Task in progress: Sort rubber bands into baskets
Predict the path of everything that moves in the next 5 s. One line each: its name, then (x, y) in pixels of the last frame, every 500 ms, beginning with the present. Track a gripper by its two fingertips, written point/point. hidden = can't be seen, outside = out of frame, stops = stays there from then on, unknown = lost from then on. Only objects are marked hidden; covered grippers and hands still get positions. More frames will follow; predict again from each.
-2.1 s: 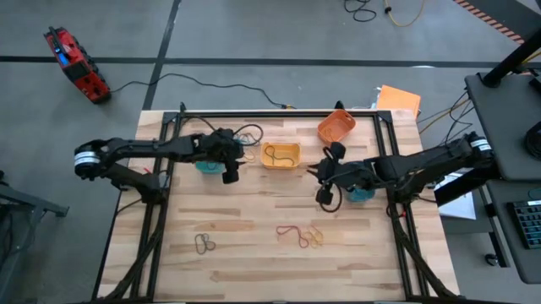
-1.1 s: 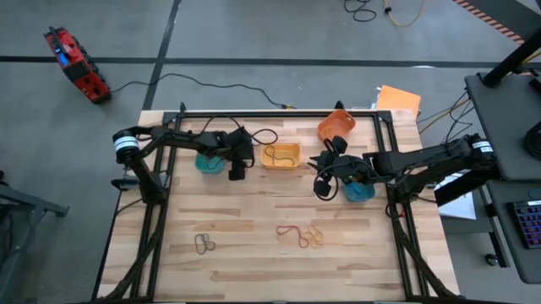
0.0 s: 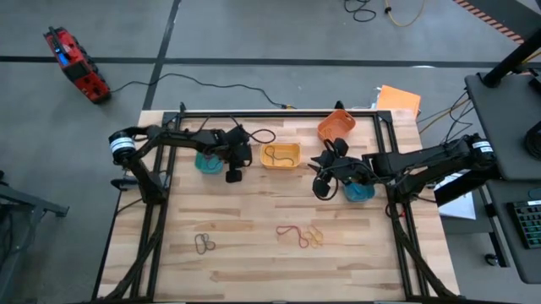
yellow rubber band: hidden hidden hidden hidden hidden hidden hidden (251, 161) (261, 163) (271, 165) (276, 165)
robot's left gripper: (245, 166)/(245, 166) (246, 162)/(246, 162) (244, 154)/(245, 162) (244, 151)/(245, 161) (244, 157)/(245, 165) (244, 162)/(244, 162) (248, 168)/(248, 168) (250, 160)/(250, 160) (261, 159)/(261, 159) (272, 162)/(272, 162) (282, 160)/(282, 160)
robot's right gripper: (309, 164)/(311, 160) (308, 165)/(310, 161) (308, 167)/(310, 162) (308, 167)/(310, 162) (308, 167)/(310, 163) (308, 168)/(310, 162) (308, 168)/(310, 163) (306, 167)/(308, 162) (289, 169)/(292, 159) (276, 169)/(281, 155) (271, 169)/(275, 156)

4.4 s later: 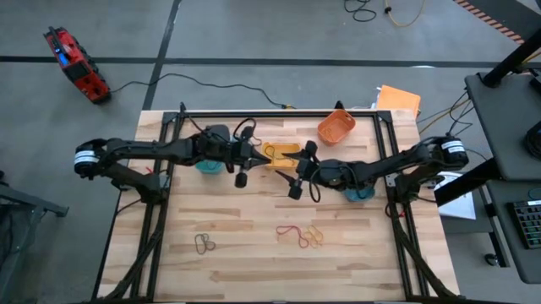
yellow rubber band: (270, 165) (275, 165) (280, 165) (286, 155) hidden hidden hidden hidden hidden hidden hidden
robot's left gripper: (271, 162)/(271, 162) (281, 160)/(281, 160) (283, 159)/(283, 159) (273, 149)/(274, 160) (264, 147)/(265, 160) (265, 150)/(266, 162) (265, 151)/(266, 163) (264, 148)/(265, 161) (259, 151)/(262, 162) (241, 164)/(245, 174) (247, 150)/(249, 162)
robot's right gripper: (276, 170)/(282, 155) (271, 170)/(276, 157) (274, 161)/(274, 160) (283, 151)/(283, 151) (313, 122)/(313, 122) (327, 112)/(327, 112) (329, 115)/(329, 115) (337, 113)/(338, 113) (332, 117)/(336, 114) (311, 129)/(315, 125) (309, 129)/(313, 124)

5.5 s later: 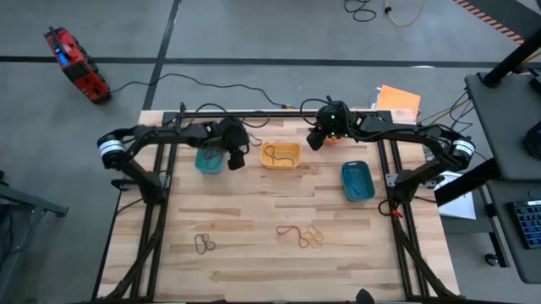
blue rubber band: hidden hidden hidden hidden (245, 141) (253, 146) (266, 154) (275, 174) (277, 180) stops
robot's left gripper: (243, 143)/(245, 153) (244, 141)/(246, 150) (244, 141)/(245, 148) (245, 146)/(245, 146) (247, 139)/(247, 139) (253, 142)/(253, 142) (266, 152)/(266, 152) (272, 157)/(272, 157) (269, 179)/(269, 179) (275, 183)/(275, 183) (271, 182)/(271, 182)
robot's right gripper: (309, 129)/(313, 125) (309, 129)/(313, 125) (310, 131)/(314, 126) (310, 132)/(315, 127) (310, 133)/(314, 129) (295, 144)/(297, 139) (280, 163)/(280, 152) (280, 167)/(280, 155) (289, 179)/(290, 169) (298, 184)/(299, 174) (303, 187)/(304, 177)

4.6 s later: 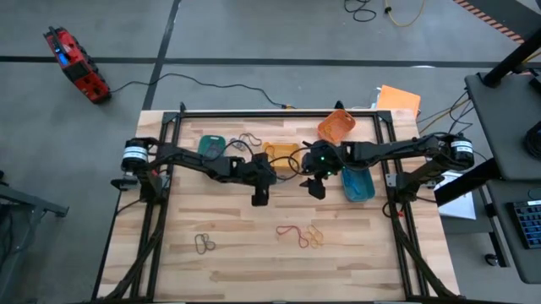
robot's left gripper: (274, 182)/(274, 182) (270, 182)/(270, 182) (270, 179)/(271, 183) (268, 178)/(269, 187) (270, 178)/(271, 186) (272, 180)/(272, 187) (272, 183)/(272, 183) (275, 177)/(275, 177) (279, 173)/(279, 173) (279, 173)/(279, 173) (276, 168)/(277, 173)
robot's right gripper: (300, 185)/(301, 175) (302, 186)/(303, 176) (299, 184)/(299, 174) (298, 184)/(299, 174) (298, 183)/(299, 173) (298, 183)/(299, 173) (298, 183)/(298, 173) (288, 180)/(288, 169) (285, 180)/(285, 169) (283, 179)/(284, 170) (286, 175)/(286, 175)

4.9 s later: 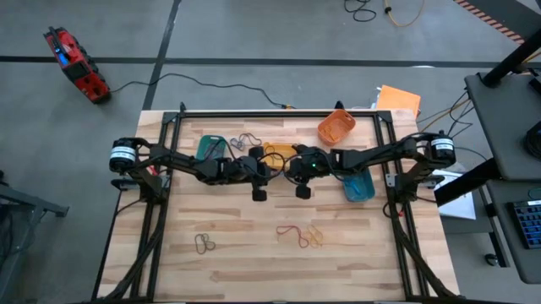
blue rubber band: (283, 176) hidden hidden hidden hidden hidden hidden (357, 183) stops
robot's left gripper: (278, 171)/(278, 174) (275, 164)/(276, 172) (271, 156)/(273, 165) (262, 153)/(264, 162) (261, 155)/(263, 164) (261, 155)/(263, 164) (261, 155)/(263, 164) (259, 157)/(261, 165) (253, 153)/(257, 160) (237, 182)/(239, 188) (213, 208)/(215, 213)
robot's right gripper: (285, 175)/(285, 175) (309, 177)/(309, 177) (354, 176)/(354, 176) (358, 180)/(358, 179) (354, 178)/(355, 178) (354, 178)/(354, 178) (352, 176)/(356, 170) (340, 176)/(345, 168) (300, 161)/(303, 152) stops

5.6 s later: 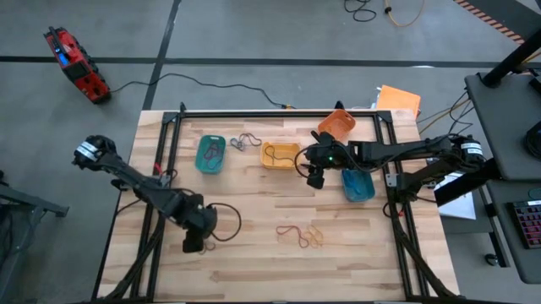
dark grey rubber band: (205, 244) (205, 244) (205, 244) hidden hidden hidden hidden (269, 177) (273, 177) (272, 182) (271, 187)
robot's left gripper: (202, 226)/(202, 233) (206, 229)/(206, 236) (206, 233)/(206, 237) (207, 236)/(207, 236) (218, 215)/(218, 215) (233, 183)/(233, 183) (262, 172)/(262, 172) (271, 167)/(271, 167) (277, 169)/(277, 169) (277, 170)/(277, 170) (272, 173)/(272, 173)
robot's right gripper: (301, 164)/(304, 156) (301, 165)/(304, 156) (301, 165)/(304, 156) (301, 165)/(304, 156) (300, 164)/(303, 156) (291, 171)/(293, 161) (289, 178)/(290, 169) (281, 178)/(281, 164) (269, 186)/(269, 170) (268, 184)/(268, 172) (274, 184)/(274, 172)

